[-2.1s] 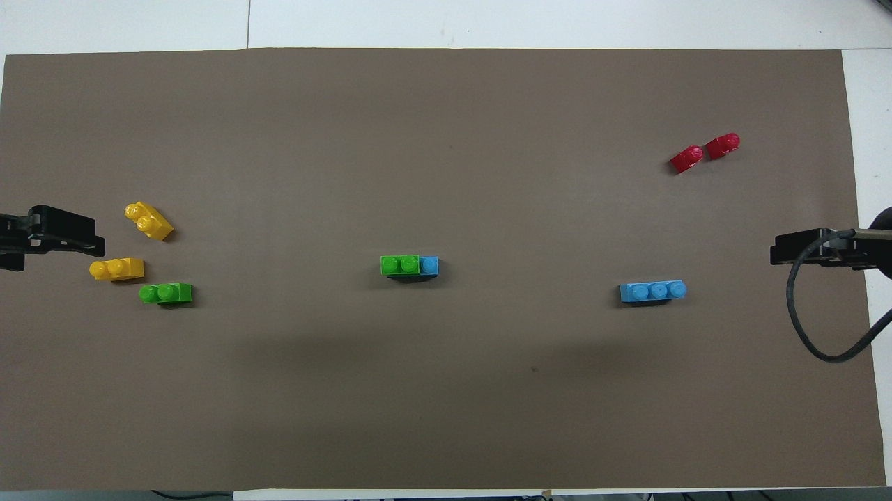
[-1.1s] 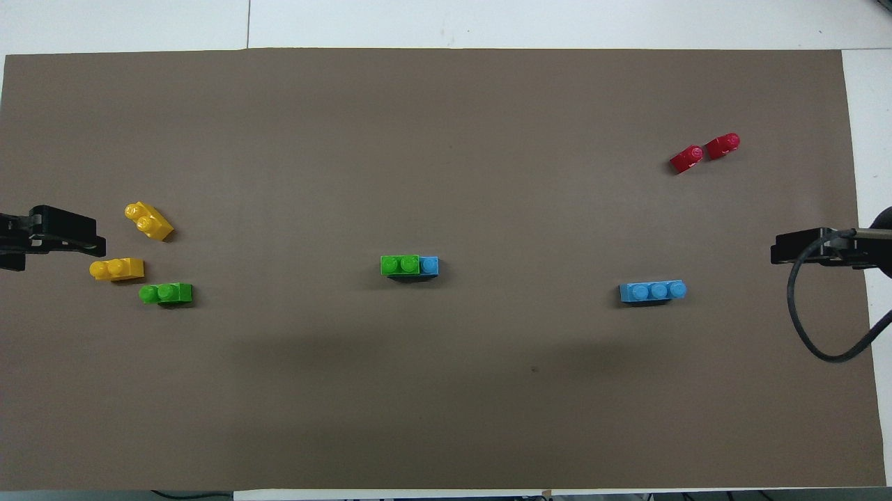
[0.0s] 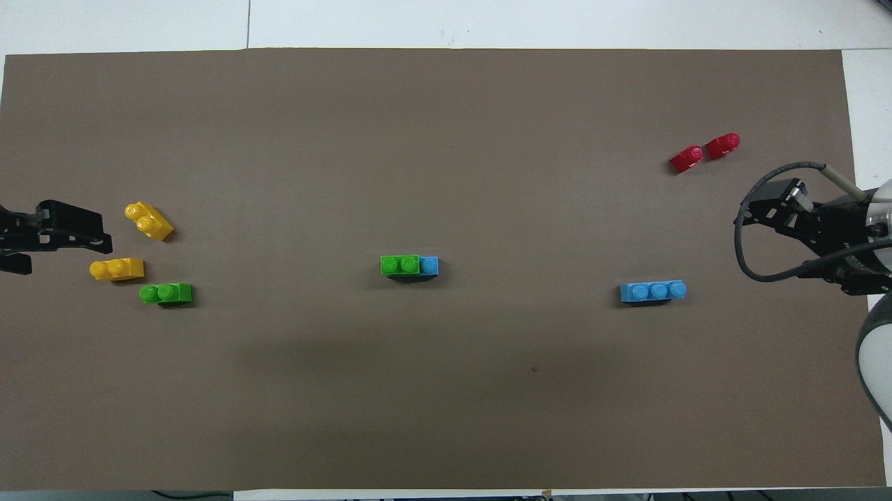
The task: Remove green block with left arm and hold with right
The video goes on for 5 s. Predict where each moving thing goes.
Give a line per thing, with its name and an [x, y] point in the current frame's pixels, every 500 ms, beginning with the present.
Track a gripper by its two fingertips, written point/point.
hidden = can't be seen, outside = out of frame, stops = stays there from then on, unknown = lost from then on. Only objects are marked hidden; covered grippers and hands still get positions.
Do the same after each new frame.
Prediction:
robot's left gripper: [107, 242]/[30, 265] [172, 226]/[117, 285] [204, 209]/[196, 282] [247, 224]/[249, 296] [289, 241]/[294, 307] [348, 240]/[356, 299] [370, 234]/[380, 287] [379, 240]/[389, 292] [381, 241]/[391, 291] [390, 245]/[399, 294] [390, 246]/[399, 294]
robot's right gripper: [796, 267]/[740, 218] [745, 276]/[710, 212] [665, 269]/[644, 205] [568, 270]/[552, 211] [511, 280]/[503, 225] [475, 295]/[470, 243] [454, 296]/[452, 247] [443, 296]/[444, 247] [438, 298]/[438, 250] [427, 297]/[428, 252] [423, 298]/[424, 254]

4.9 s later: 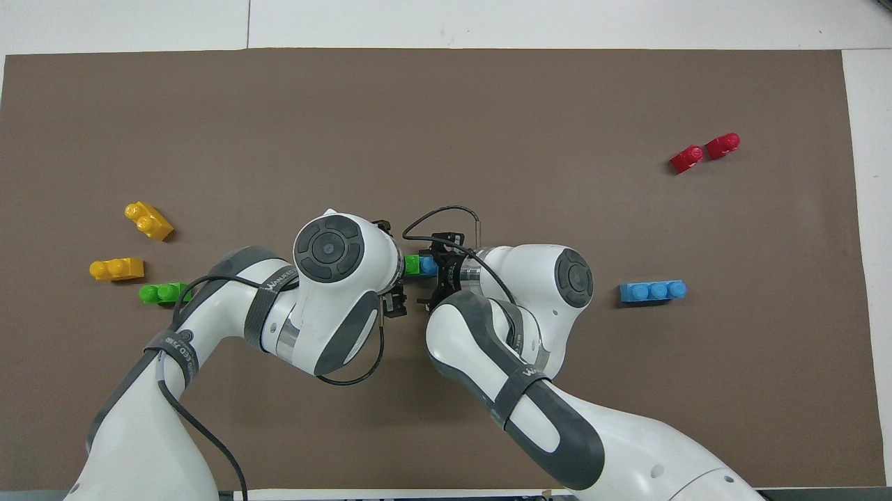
green block: [400, 264] [400, 264] [400, 264] [399, 267] [397, 269] [393, 266] [372, 268] [311, 255] [232, 244] [210, 244] [208, 245]
long blue block: [410, 266] [410, 266] [410, 267] [411, 270] [410, 273] [408, 271] [410, 268] [452, 227] [574, 189] [633, 202] [643, 213]
robot's left gripper: [390, 245]/[399, 294] [390, 246]/[399, 295] [390, 249]/[399, 294] [392, 254]/[399, 289] [392, 261]/[395, 280] [389, 260]/[391, 279] [367, 261]/[369, 282] [313, 244]/[310, 265] [228, 229]/[216, 247] [212, 228]/[201, 245] [208, 230]/[198, 247]
robot's right gripper: [422, 298]/[424, 254] [424, 297]/[426, 253] [422, 283]/[423, 265] [422, 280]/[423, 263] [421, 281]/[422, 263] [421, 280]/[421, 262] [421, 276]/[422, 259] [449, 237]/[450, 218] [592, 197]/[591, 177] [640, 210]/[638, 192] [651, 221]/[649, 203]

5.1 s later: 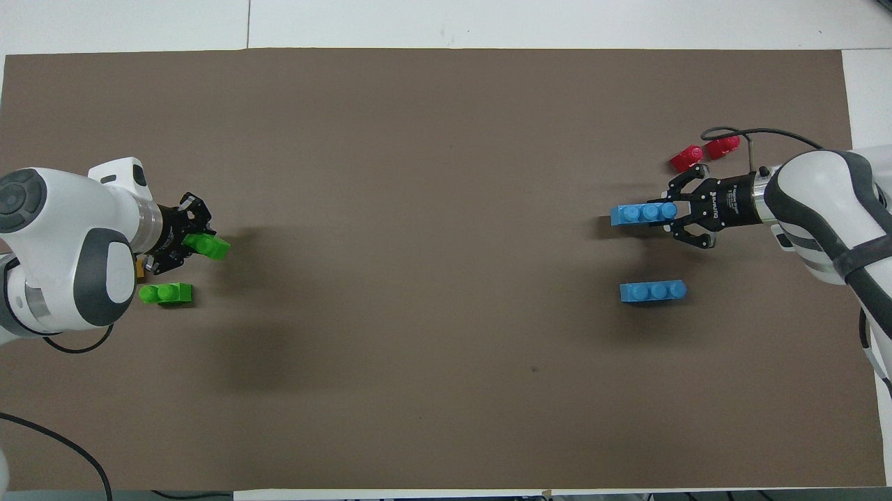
robot's left gripper: [208, 230]/[198, 246] [207, 232]/[197, 248] [212, 231]/[202, 246] [214, 223]/[194, 251] [195, 197]/[164, 239] [174, 185]/[136, 229] [126, 210]/[65, 236] [73, 228]/outside [62, 240]/outside stops
robot's right gripper: [651, 222]/[649, 205] [648, 232]/[646, 214] [650, 232]/[647, 212] [667, 233]/[659, 183] [724, 215]/[708, 158] [799, 203]/[748, 162] [845, 206]/[775, 200] [871, 219]/[796, 218] [874, 229]/[799, 227] [883, 228]/[803, 229] [883, 228]/[804, 229]

